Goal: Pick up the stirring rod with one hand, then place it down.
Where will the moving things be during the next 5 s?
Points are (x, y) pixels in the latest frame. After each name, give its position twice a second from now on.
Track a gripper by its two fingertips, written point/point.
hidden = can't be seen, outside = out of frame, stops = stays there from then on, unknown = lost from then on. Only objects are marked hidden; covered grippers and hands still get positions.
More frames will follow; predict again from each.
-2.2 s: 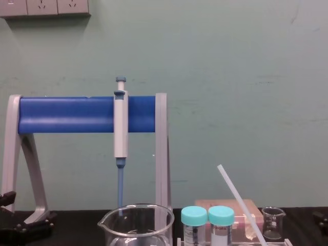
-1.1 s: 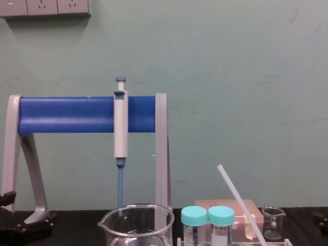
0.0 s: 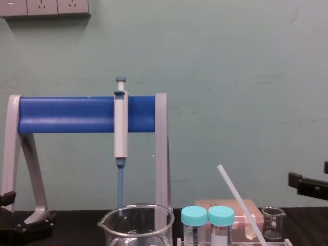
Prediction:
white stirring rod: (254, 225) (254, 225) (254, 225) (254, 225) (254, 225) (254, 225) (254, 225) (254, 225) (255, 225) (259, 225) (261, 224)
right black gripper: (290, 179)/(325, 168) (260, 177)/(292, 161) (248, 181)/(278, 164) (235, 185)/(264, 167) (225, 189)/(253, 170) (218, 193)/(247, 174) (218, 197)/(246, 178) (220, 197)/(245, 180) (225, 193)/(241, 182) (231, 190)/(239, 185) (234, 188)/(240, 184)

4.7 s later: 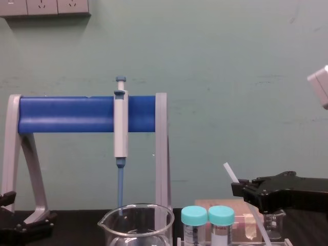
white stirring rod: (260, 225) (261, 223) (259, 206) (266, 158) (274, 137) (283, 134) (293, 130) (292, 131) stops
right black gripper: (234, 189)/(238, 186) (235, 187)/(240, 183) (239, 167)/(246, 163) (251, 117)/(258, 114) (261, 95)/(269, 93) (270, 92)/(279, 90) (280, 89)/(289, 87) (278, 89)/(287, 87) stops

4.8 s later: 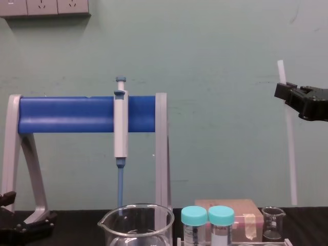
white stirring rod: (290, 132) (289, 132) (283, 134) (274, 136) (271, 149) (270, 165) (268, 180) (268, 195) (268, 206) (268, 213) (270, 221)
right black gripper: (277, 90)/(286, 88) (276, 90)/(285, 88) (270, 92)/(279, 90) (261, 92)/(270, 90) (257, 105)/(266, 103) (256, 121)/(264, 119) (254, 137)/(262, 135) (252, 152)/(260, 149) (251, 163)/(259, 160) (251, 171)/(259, 168) (253, 178)/(260, 176)

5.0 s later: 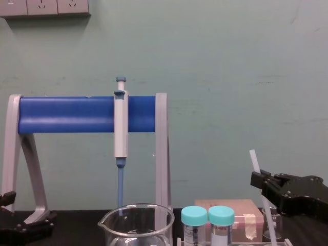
white stirring rod: (270, 221) (266, 221) (262, 221) (259, 224) stops
right black gripper: (253, 178)/(260, 176) (249, 179)/(260, 175) (244, 180)/(260, 174) (240, 183)/(265, 172) (243, 174)/(276, 161) (278, 161)/(303, 151) (314, 172)/(327, 161) (313, 181)/(327, 170) (312, 190)/(327, 179) (311, 194)/(327, 182) (311, 194)/(327, 182)

